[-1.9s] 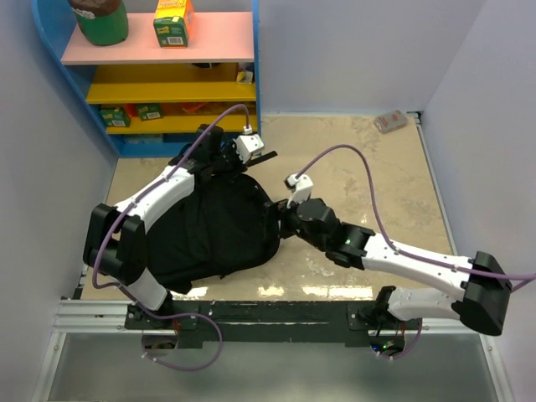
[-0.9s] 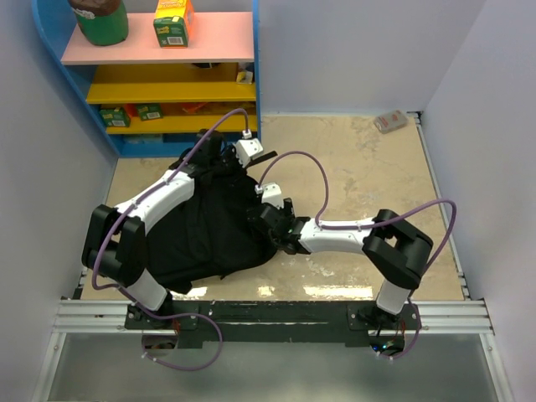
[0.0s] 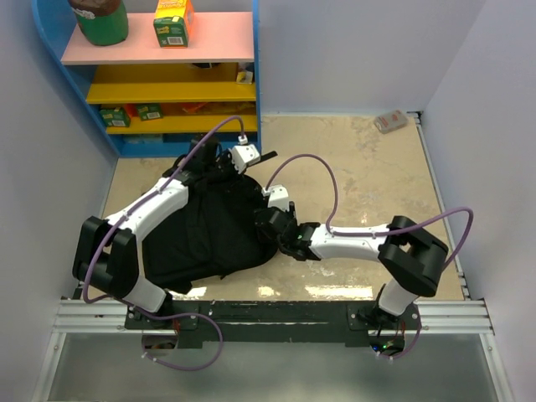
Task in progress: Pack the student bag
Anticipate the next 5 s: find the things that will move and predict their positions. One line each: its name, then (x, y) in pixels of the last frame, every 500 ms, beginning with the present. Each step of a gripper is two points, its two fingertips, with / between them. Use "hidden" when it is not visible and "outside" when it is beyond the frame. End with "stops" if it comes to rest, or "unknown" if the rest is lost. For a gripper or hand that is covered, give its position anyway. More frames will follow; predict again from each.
black backpack: (208, 223) (208, 224) (219, 226) (218, 226) (217, 226) (216, 226) (218, 223) stops
robot's left gripper: (243, 177)/(243, 177) (240, 183)/(240, 183) (241, 184)/(241, 184) (245, 185)/(245, 185) (256, 257)/(256, 257) (259, 246)/(259, 246) (256, 243)/(256, 243) (262, 255)/(262, 255) (256, 216)/(256, 216) (242, 173)/(242, 173) (238, 172)/(238, 172)
robot's right gripper: (262, 227)/(281, 222) (271, 224)/(271, 224) (278, 218)/(278, 218) (270, 217)/(270, 217) (267, 211)/(267, 211) (270, 215)/(270, 215) (273, 223)/(273, 223) (276, 213)/(290, 213) (294, 196)/(310, 195) (267, 220)/(284, 196) (268, 217)/(273, 193)

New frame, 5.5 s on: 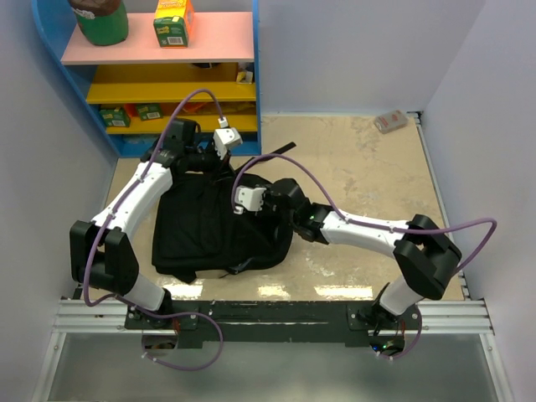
robot's left gripper: (235, 173)/(235, 173) (235, 173)/(235, 173) (236, 177)/(236, 177) (235, 180)/(235, 180) (235, 181)/(235, 181) (248, 180)/(249, 181) (263, 174)/(265, 187) (271, 188)/(271, 188) (272, 186)/(272, 186) (269, 181)/(269, 181) (276, 169)/(278, 192)
robot's right gripper: (266, 191)/(267, 186) (265, 192)/(265, 192) (266, 185)/(272, 169) (260, 194)/(263, 179) (261, 189)/(261, 188) (261, 182)/(261, 182) (262, 189)/(262, 189) (266, 191)/(266, 191) (266, 214)/(266, 214) (274, 228)/(274, 228) (268, 233)/(268, 233)

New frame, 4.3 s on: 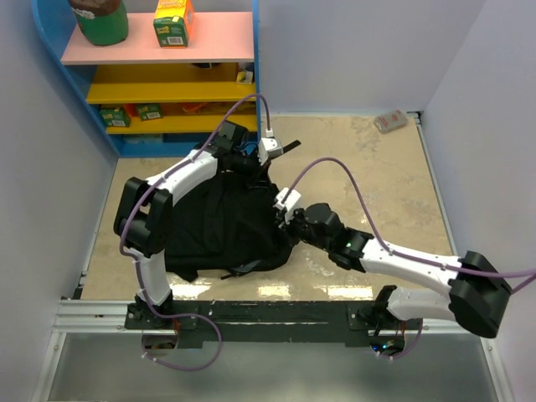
black backpack: (224, 219) (224, 219) (225, 220) (229, 223) (232, 226) (231, 228) (230, 229) (230, 229) (233, 230) stops
robot's left gripper: (270, 184)/(270, 184) (270, 164)/(274, 184) (282, 189)/(285, 206) (292, 212)/(292, 212) (297, 206)/(297, 206) (294, 180)/(294, 180) (284, 180)/(292, 203) (276, 212)/(283, 230) (282, 218)/(288, 234) (286, 232)/(286, 232) (287, 228)/(287, 228)
robot's right gripper: (272, 226)/(272, 226) (269, 234)/(269, 234) (268, 231)/(268, 231) (266, 233)/(266, 233) (260, 246)/(260, 246) (258, 259)/(258, 259) (260, 252)/(260, 252) stops

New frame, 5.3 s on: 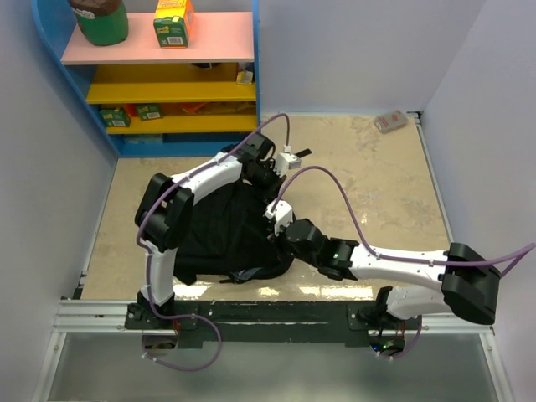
black backpack: (230, 220) (220, 219) (218, 218) (220, 218) (223, 217) (224, 215) (226, 212) (226, 211) (225, 211) (217, 214) (208, 219)
robot's left gripper: (276, 203)/(276, 203) (261, 187)/(262, 188) (262, 164)/(262, 190) (284, 188)/(272, 212) (278, 203)/(278, 203) (277, 184)/(277, 184) (264, 158)/(264, 159) (266, 161)/(267, 168) (275, 149)/(279, 166) (272, 160)/(276, 175) (269, 153)/(274, 170)
robot's right gripper: (265, 242)/(265, 242) (270, 228)/(270, 228) (271, 225)/(271, 225) (273, 226)/(273, 226) (273, 228)/(273, 228) (279, 223)/(279, 223) (274, 249)/(274, 249) (287, 214)/(296, 211) (290, 205)/(293, 205) (268, 209)/(268, 209) (247, 221)/(253, 220)

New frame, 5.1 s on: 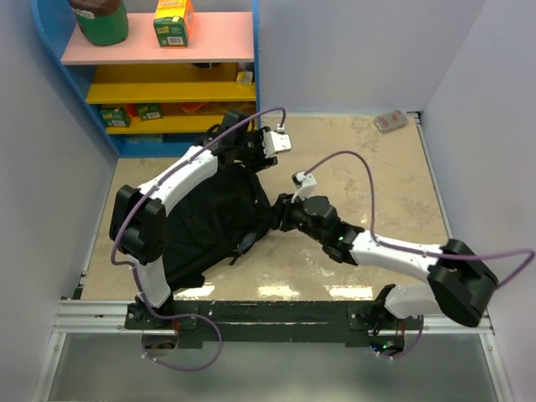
robot's left gripper: (266, 149)/(269, 166) (260, 159)/(258, 176) (258, 165)/(255, 181) (259, 161)/(258, 179) (247, 147)/(251, 164) (246, 154)/(249, 172) (254, 186)/(255, 205) (246, 195)/(248, 213) (237, 210)/(238, 232) (239, 217)/(239, 217) (244, 210)/(243, 212)
robot's right gripper: (260, 214)/(269, 211) (263, 222)/(278, 216) (260, 220)/(270, 213) (262, 208)/(272, 201) (257, 210)/(268, 201) (253, 211)/(263, 202) (257, 214)/(262, 210) (253, 219)/(255, 217) (259, 226)/(275, 216) (261, 233)/(269, 229) (275, 227)/(275, 227)

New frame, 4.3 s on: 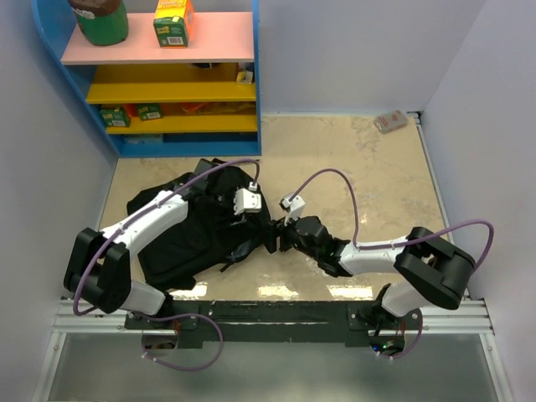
black backpack: (201, 224) (206, 225) (212, 225) (212, 225) (212, 225) (212, 225) (212, 225) (212, 225) (215, 224) stops
robot's left gripper: (239, 211)/(240, 224) (238, 209)/(238, 209) (245, 216)/(244, 221) (242, 212)/(241, 218) (242, 212)/(241, 218) (242, 210)/(241, 215) (241, 210)/(241, 215) (243, 198)/(242, 215) (263, 173)/(260, 194) (270, 188)/(266, 198) (268, 197)/(268, 197)
robot's right gripper: (259, 235)/(274, 227) (266, 227)/(266, 227) (275, 232)/(281, 228) (271, 231)/(281, 224) (262, 230)/(269, 225) (264, 228)/(267, 226) (267, 231)/(273, 226) (271, 228)/(271, 228) (274, 221)/(274, 221) (278, 224)/(278, 224) (282, 227)/(282, 227)

